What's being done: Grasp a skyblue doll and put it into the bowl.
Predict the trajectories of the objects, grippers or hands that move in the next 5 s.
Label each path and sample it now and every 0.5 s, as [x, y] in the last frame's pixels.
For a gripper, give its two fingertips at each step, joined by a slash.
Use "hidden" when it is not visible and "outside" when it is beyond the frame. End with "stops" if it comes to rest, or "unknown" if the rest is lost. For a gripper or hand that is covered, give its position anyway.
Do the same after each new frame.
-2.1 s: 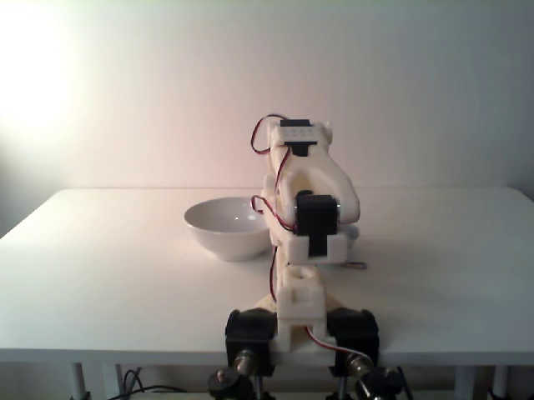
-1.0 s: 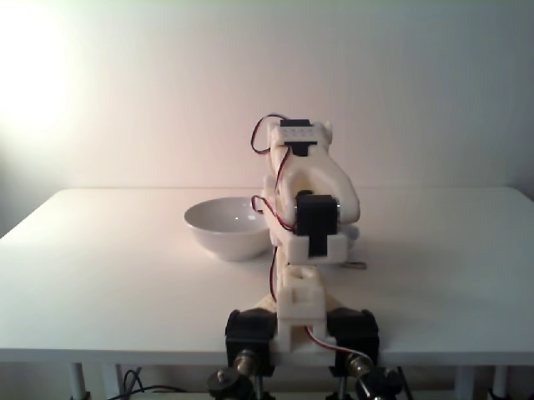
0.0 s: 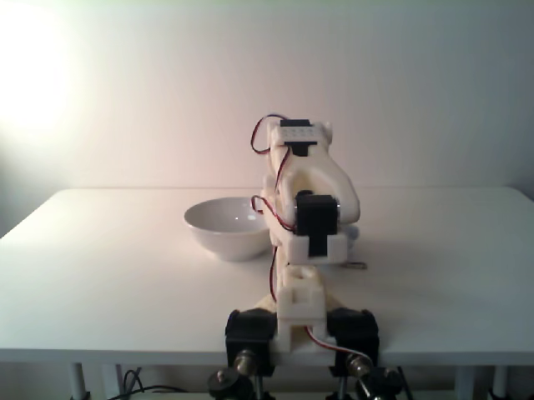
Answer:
sky-blue plush doll: [332, 238] [332, 238] [332, 238] [332, 238] [332, 238] [332, 238] [332, 238] [334, 240] [342, 242] stops
white robot gripper: [285, 243]/[294, 243] [287, 233]/[295, 233] [286, 196]/[298, 197] [260, 162]/[299, 174] [249, 139]/[340, 169] [272, 198]/[358, 226] [275, 210]/[354, 237] [279, 221]/[349, 246] [277, 217]/[345, 243] [278, 221]/[349, 248] [276, 212]/[354, 244]

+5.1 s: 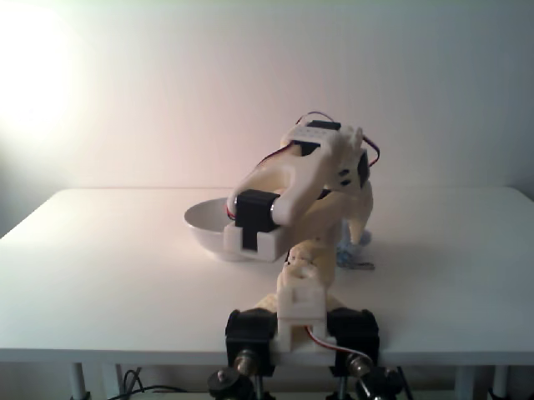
sky-blue plush doll: [344, 241] [344, 241] [342, 240] [339, 237] [335, 234] [333, 230] [340, 224] [347, 199] [322, 162] [272, 155] [241, 167]
white robot gripper: [275, 210]/[355, 243] [281, 193]/[358, 217] [289, 192]/[358, 208] [302, 213]/[355, 225] [316, 235]/[351, 242] [323, 238]/[345, 243] [333, 230]/[350, 234] [343, 203]/[361, 206] [318, 161]/[336, 163] [262, 155]/[281, 156] [228, 170]/[250, 171]

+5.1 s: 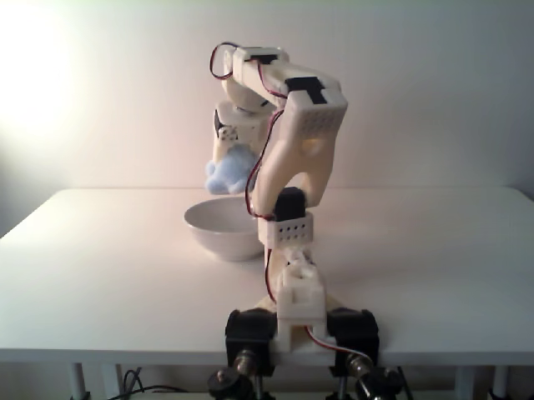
sky-blue plush doll: [235, 170] [234, 171] [232, 209] [232, 217] stops
white robot gripper: [221, 173]/[244, 174] [210, 174]/[244, 174] [176, 160]/[243, 173] [227, 159]/[253, 164] [270, 101]/[285, 102] [286, 143]/[298, 144] [295, 209]/[304, 209] [295, 254]/[304, 254] stops

